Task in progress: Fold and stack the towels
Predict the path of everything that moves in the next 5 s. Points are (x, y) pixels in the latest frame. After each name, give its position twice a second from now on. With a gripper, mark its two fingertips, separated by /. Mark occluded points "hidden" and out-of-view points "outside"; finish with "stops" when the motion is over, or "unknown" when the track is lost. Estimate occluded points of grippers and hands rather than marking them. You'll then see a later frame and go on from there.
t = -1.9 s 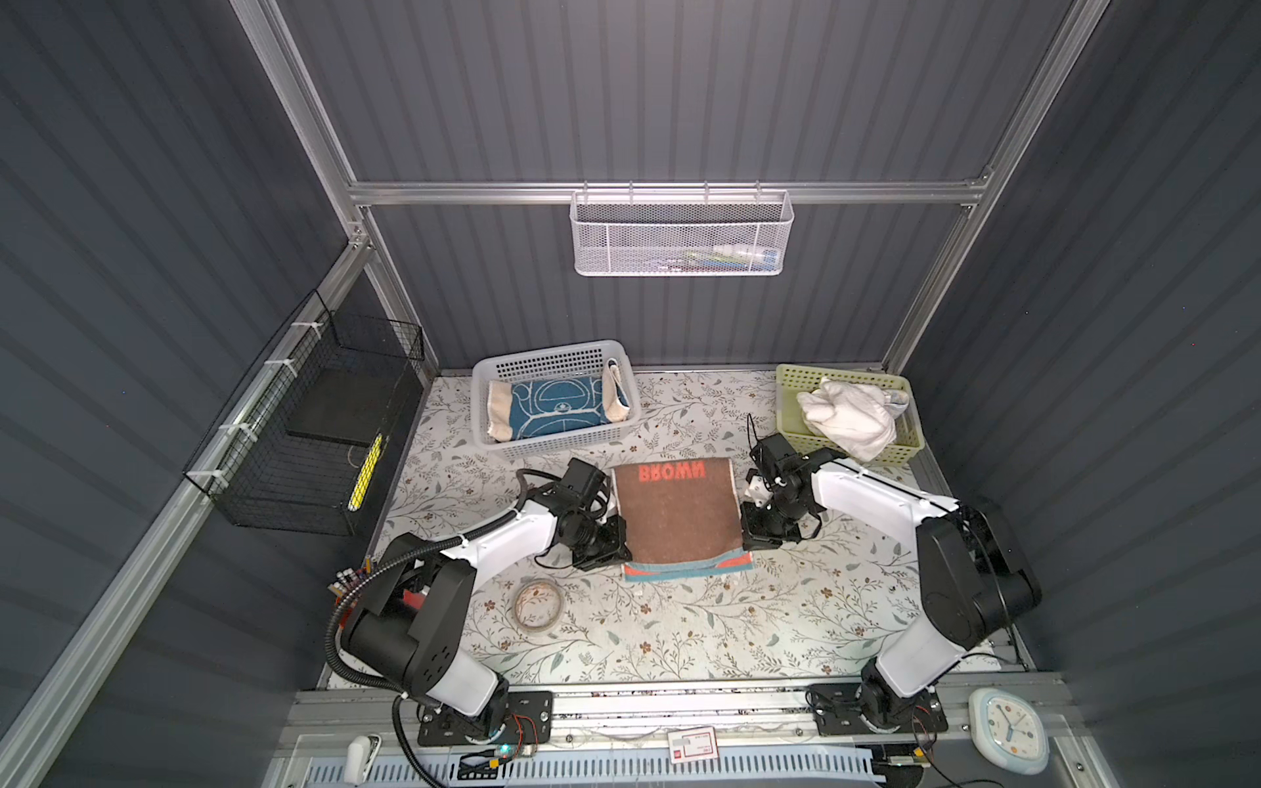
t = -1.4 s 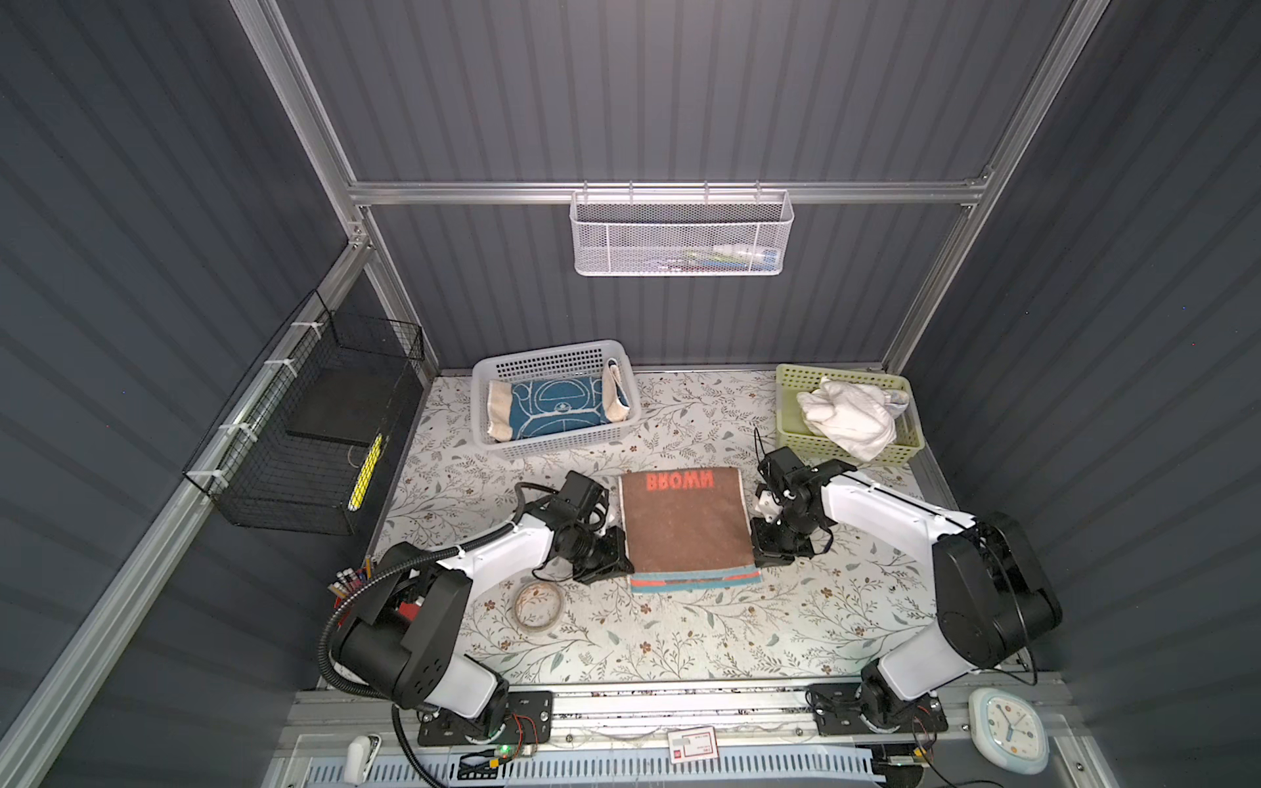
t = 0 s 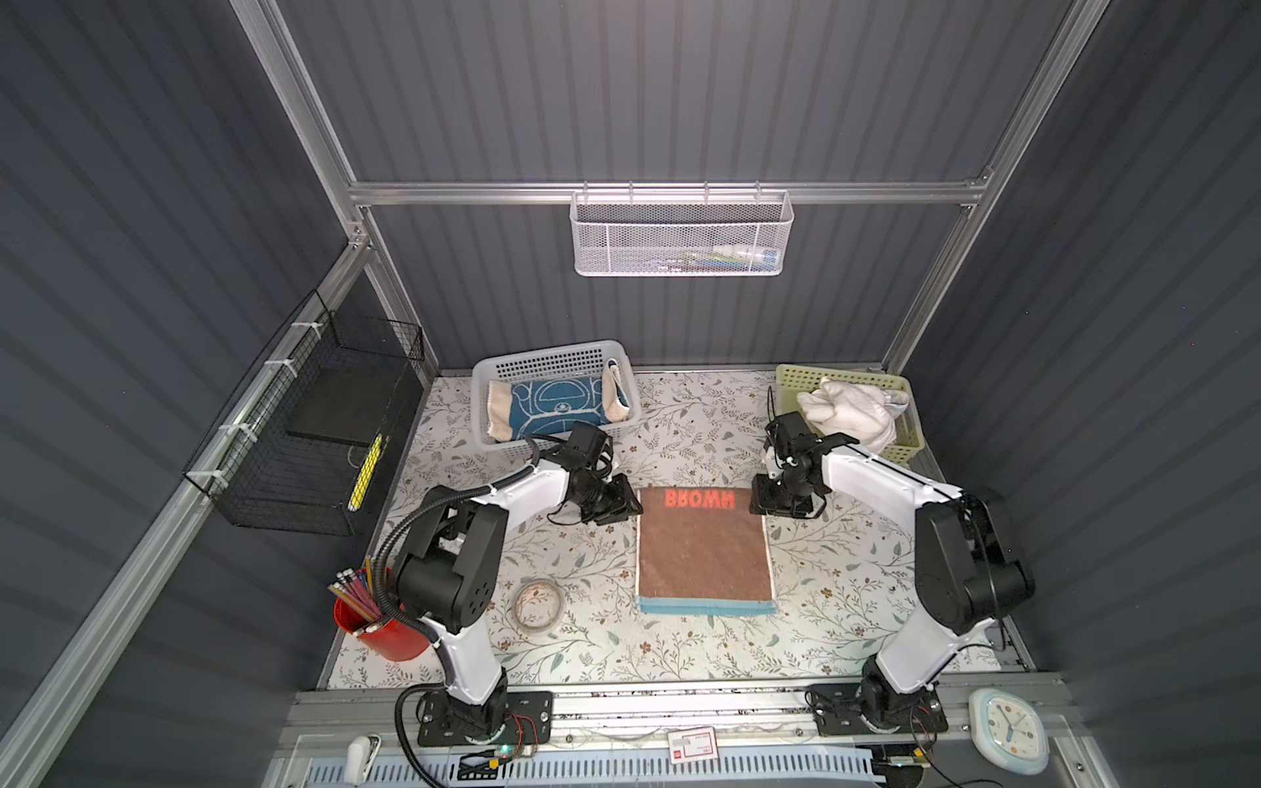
robot's left gripper: (627, 512)/(640, 507) (642, 488)/(648, 485) (647, 482)/(647, 482) (657, 510)/(657, 510) (626, 553)/(643, 552) (639, 555)/(654, 550) (651, 555)/(651, 555) (645, 556)/(645, 556) (619, 581)/(640, 573) (645, 561)/(662, 552) (668, 531)/(668, 531)
robot's right gripper: (750, 510)/(771, 512) (742, 498)/(759, 500) (748, 487)/(749, 487) (762, 524)/(768, 524) (770, 551)/(794, 556) (758, 542)/(779, 547) (761, 538)/(764, 539) (773, 556)/(776, 557) (767, 558)/(792, 563) (739, 566)/(757, 568) (735, 535)/(754, 536)

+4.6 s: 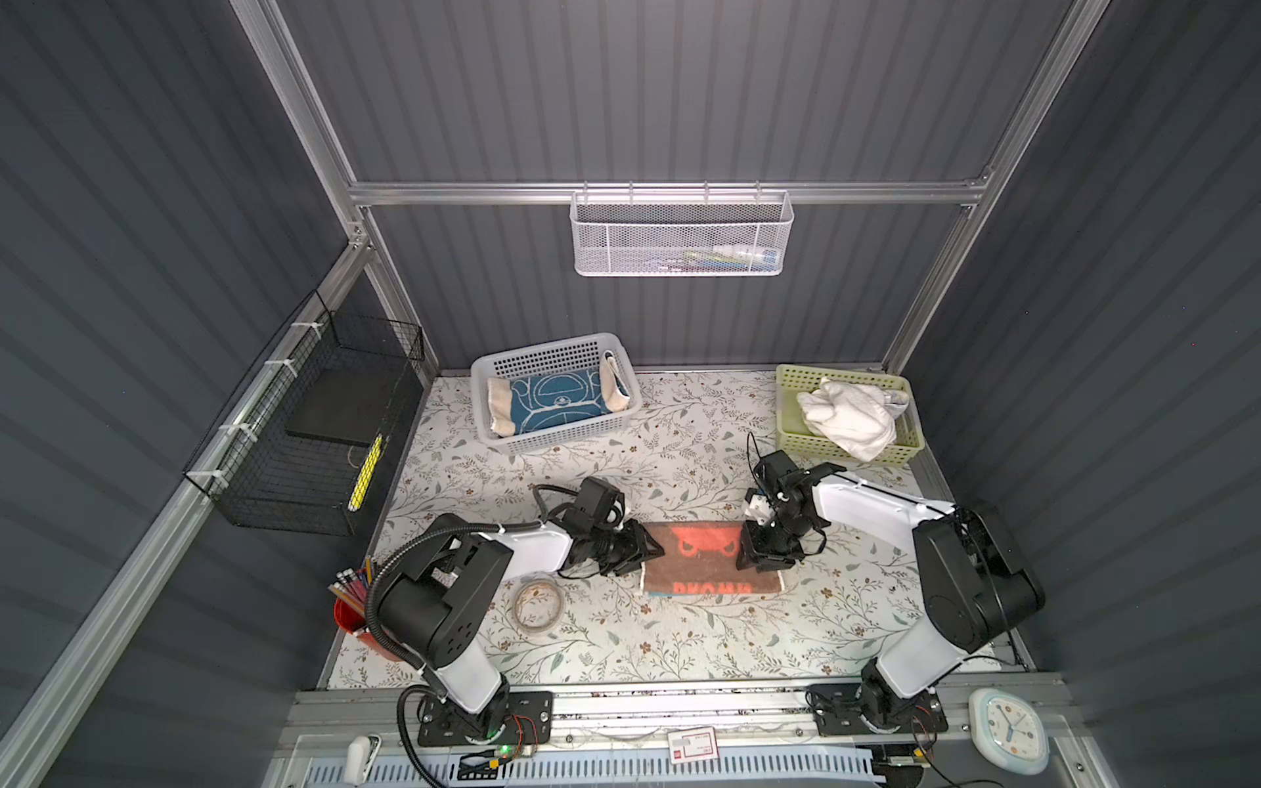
brown towel with red lettering: (711, 558) (723, 540) (644, 406) (600, 385) (564, 383) (550, 398) stops
white towel: (851, 416) (851, 416) (851, 416) (851, 416) (851, 416) (851, 416) (850, 417) (844, 395) (805, 403) (726, 502) (706, 530)
robot's left gripper: (650, 558)/(663, 550) (671, 511)/(671, 511) (624, 377)/(625, 377) (559, 343)/(559, 343) (511, 365)/(532, 354) (520, 358)/(540, 349) (637, 392)/(657, 391) (652, 426)/(670, 424) (648, 411)/(666, 410) (623, 432)/(643, 431) (675, 473)/(696, 478)
robot's right gripper: (738, 567)/(755, 569) (736, 525)/(755, 526) (735, 506)/(754, 508) (730, 500)/(748, 502) (727, 487)/(746, 489) (783, 404)/(809, 409) (822, 408)/(849, 414) (848, 369)/(849, 370) (822, 340)/(823, 340) (736, 469)/(758, 470) (768, 535)/(791, 542)

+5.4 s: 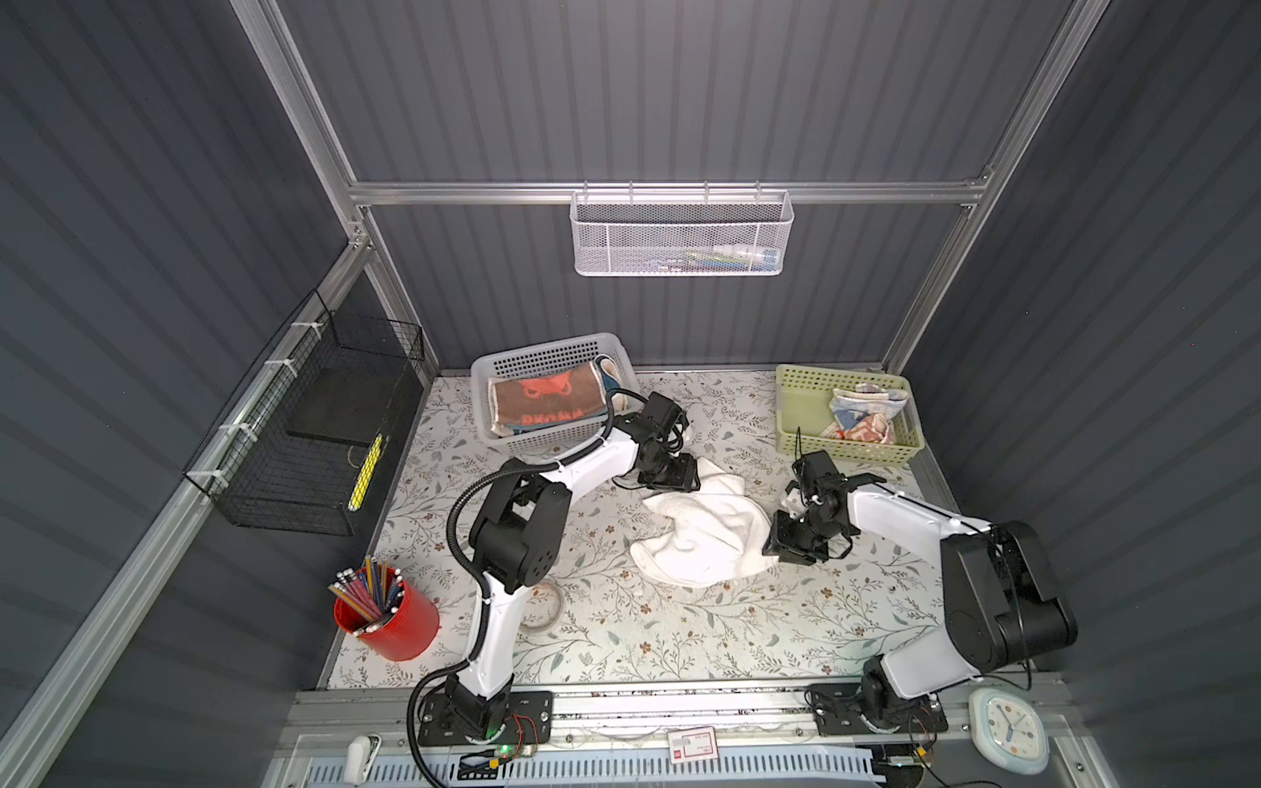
white towel: (705, 530) (707, 516) (699, 443) (695, 495) (692, 536) (693, 536) (696, 536) (696, 536) (690, 533) (668, 517) (668, 517)
robot's left gripper: (678, 483)/(698, 486) (660, 504)/(682, 505) (603, 450)/(631, 446) (591, 467)/(621, 462) (625, 494)/(643, 488) (651, 487)/(665, 482) (667, 475)/(670, 474) (670, 475)/(680, 472) (674, 453)/(674, 453) (667, 433)/(667, 433) (662, 436)/(662, 436)
robot's right gripper: (763, 553)/(777, 559) (759, 509)/(760, 509) (711, 389)/(712, 388) (721, 555)/(736, 546) (719, 558)/(741, 552) (735, 600)/(757, 598) (734, 603)/(753, 601) (731, 608)/(749, 607) (730, 600)/(746, 597) (710, 581)/(730, 574) (708, 565)/(729, 557)

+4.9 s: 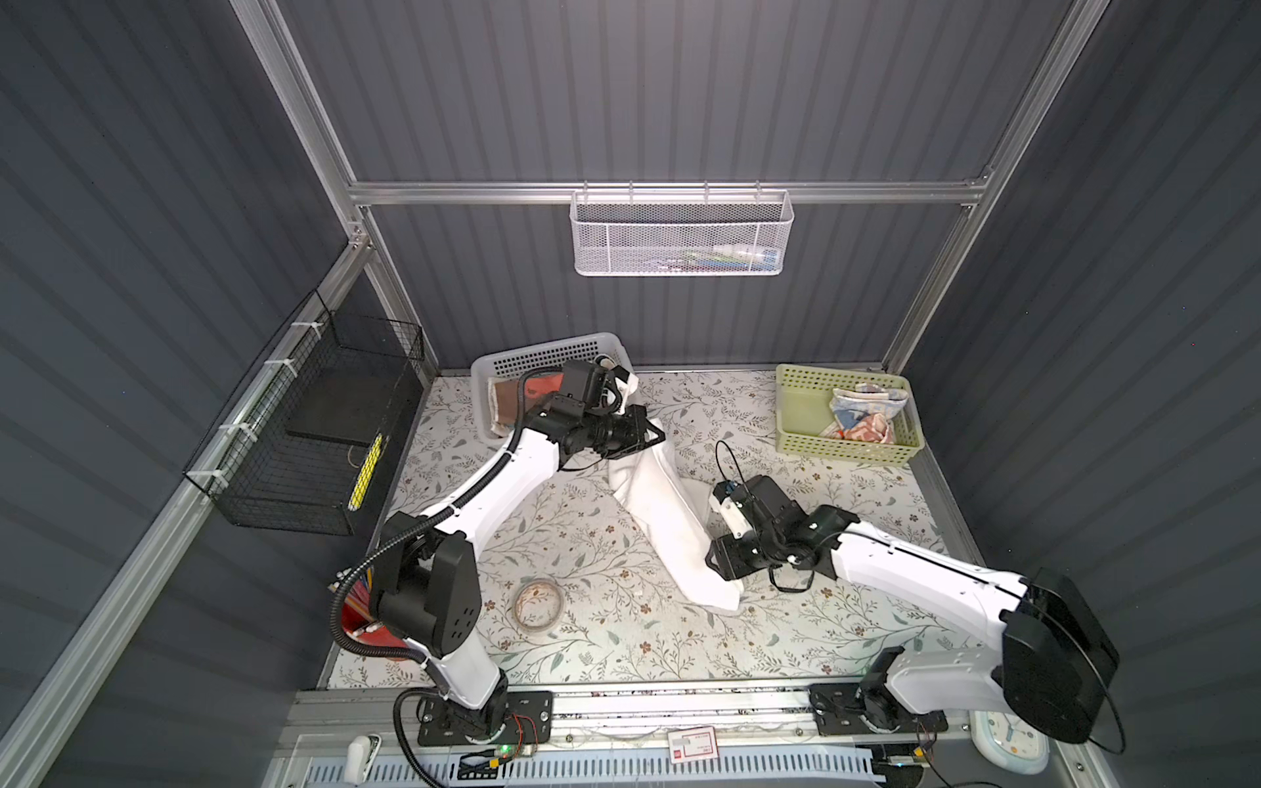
white towel: (668, 518) (666, 514) (666, 514) (660, 509) (658, 482) (693, 465) (712, 433) (725, 390) (725, 411) (711, 455) (697, 498)
robot's left gripper: (663, 437)/(663, 437) (653, 430)/(653, 430) (642, 429)/(643, 428) (634, 423)/(635, 422) (596, 388)/(597, 388) (584, 346)/(585, 347) (627, 305)/(628, 305) (611, 293)/(612, 294) (603, 282)/(604, 282) (617, 307)/(618, 307) (607, 373)/(607, 373)
robot's right gripper: (707, 563)/(728, 555) (713, 559)/(730, 551) (708, 550)/(724, 542) (726, 537)/(726, 537) (806, 418)/(806, 418) (844, 354)/(845, 353) (808, 294)/(808, 294) (899, 318)/(899, 318) (885, 287)/(885, 287) (789, 294)/(789, 294) (758, 360)/(760, 360)

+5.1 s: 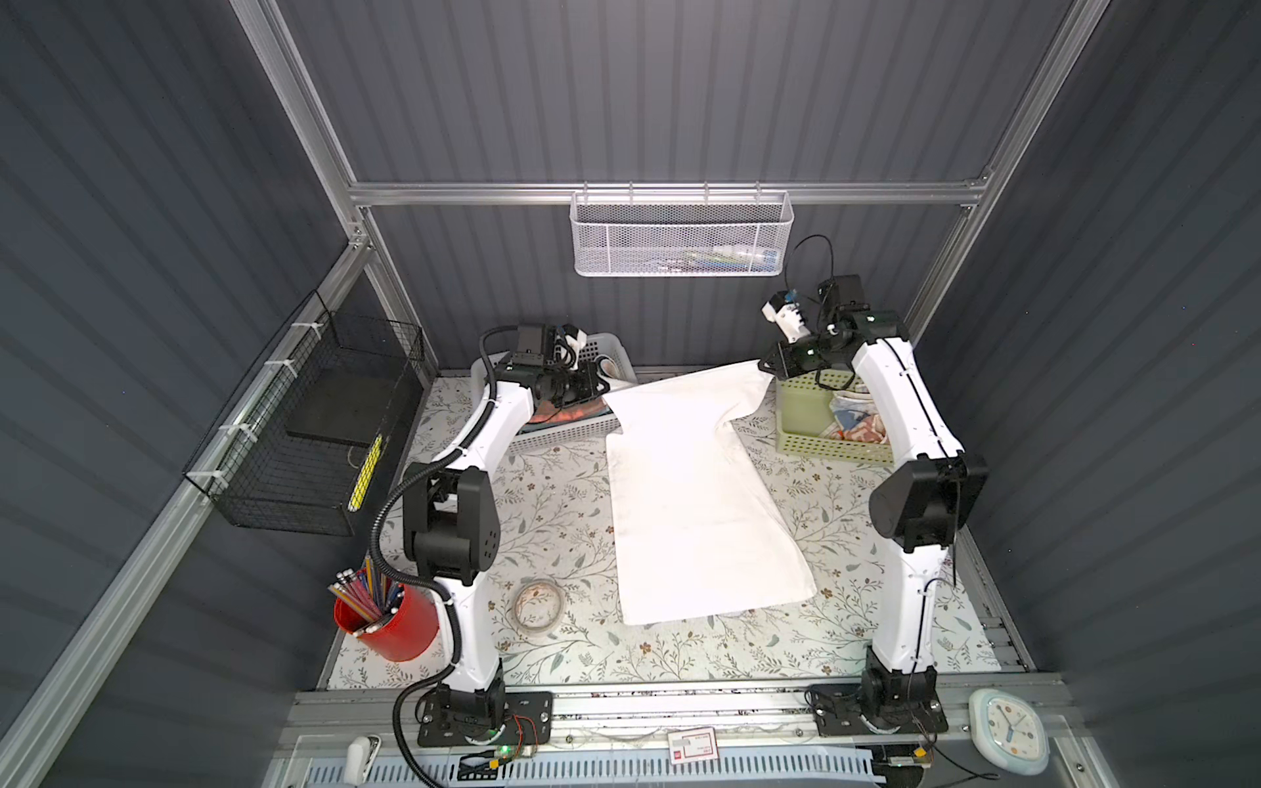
white towel: (696, 504) (697, 531) (692, 553) (687, 567) (680, 538) (681, 537) (684, 558) stops
robot's left gripper: (607, 386)/(608, 386) (632, 518)/(632, 518) (614, 558)/(615, 558) (604, 486)/(605, 486) (588, 402)/(589, 402) (589, 405)/(590, 405) (604, 455)/(604, 455) (608, 421)/(609, 421) (606, 427)/(606, 427) (593, 429)/(593, 429) (595, 431)/(595, 431)
robot's right gripper: (757, 368)/(759, 367) (751, 465)/(751, 465) (738, 580)/(738, 580) (722, 517)/(723, 517) (721, 377)/(723, 376) (738, 361)/(741, 359) (734, 398)/(753, 390) (705, 494)/(725, 488) (727, 499)/(740, 496) (783, 493)/(800, 492) (737, 486)/(753, 485)

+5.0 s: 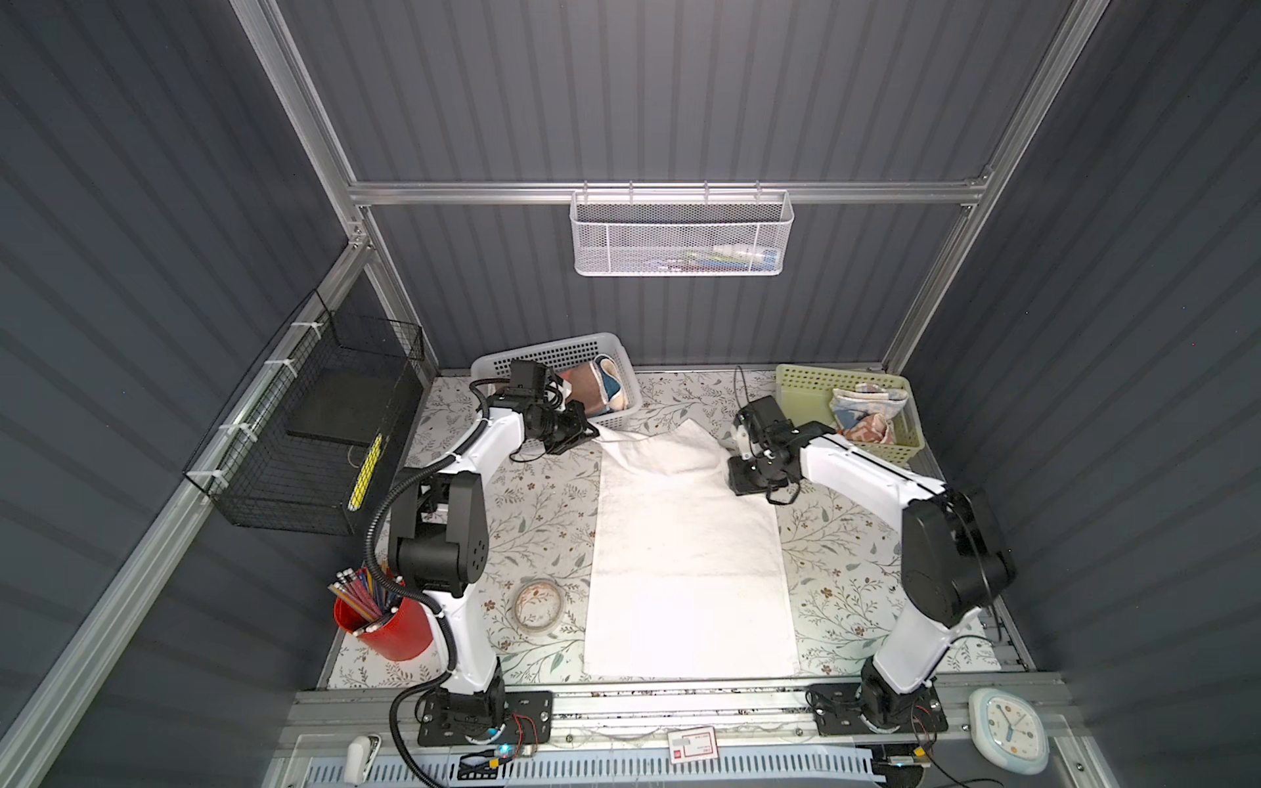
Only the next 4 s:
white towel: (688, 558) (688, 559) (689, 561) (690, 562) (690, 563) (690, 563) (688, 546) (686, 526) (688, 545)
robot's left gripper: (595, 431)/(596, 431) (598, 394)/(598, 394) (612, 425)/(613, 425) (619, 517)/(619, 517) (618, 524)/(618, 524) (618, 525)/(618, 525) (621, 474)/(621, 474) (600, 385)/(601, 385) (602, 417)/(602, 417)
robot's right gripper: (728, 486)/(744, 484) (715, 468)/(730, 467) (744, 483)/(761, 481) (708, 412)/(727, 410) (652, 436)/(673, 428) (665, 446)/(671, 442) (679, 382)/(680, 381) (720, 328)/(720, 328) (734, 375)/(735, 375)

